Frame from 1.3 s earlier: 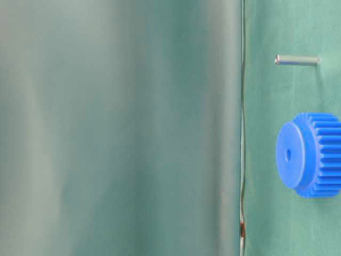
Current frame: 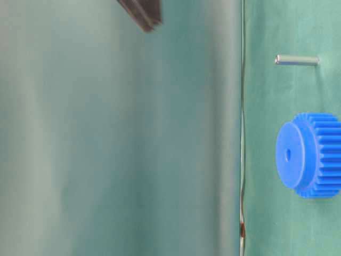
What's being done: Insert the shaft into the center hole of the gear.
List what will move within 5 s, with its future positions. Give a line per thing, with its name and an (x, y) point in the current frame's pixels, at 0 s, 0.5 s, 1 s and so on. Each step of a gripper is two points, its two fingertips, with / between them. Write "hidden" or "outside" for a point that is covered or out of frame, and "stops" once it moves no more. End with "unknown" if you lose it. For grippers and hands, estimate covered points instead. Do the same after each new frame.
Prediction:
metal shaft: (297, 60) (297, 60) (297, 60) (295, 61) (278, 63) (256, 84) (235, 106) (231, 145) (239, 153) (262, 153) (253, 155)
black gripper: (159, 23)/(149, 30) (218, 43)/(203, 45) (275, 62)/(256, 60) (278, 62)/(273, 62) (260, 63)/(256, 62) (238, 85)/(235, 84) (217, 106)/(213, 105) (213, 146)/(209, 145) (220, 154)/(217, 153) (243, 155)/(239, 154) (234, 157)/(231, 156)

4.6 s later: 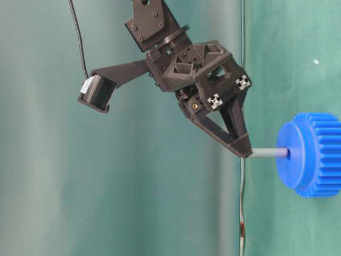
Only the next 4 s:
metal shaft: (267, 153) (250, 156) (261, 156) (266, 155) (257, 153) (271, 154) (290, 155) (302, 153) (302, 153)
black gripper: (248, 155)/(244, 154) (231, 158)/(227, 157) (241, 159)/(237, 158) (247, 160)/(243, 159) (238, 157)/(234, 156) (252, 158)/(247, 157) (272, 157)/(268, 156) (283, 157)/(275, 154) (274, 161)/(256, 154)

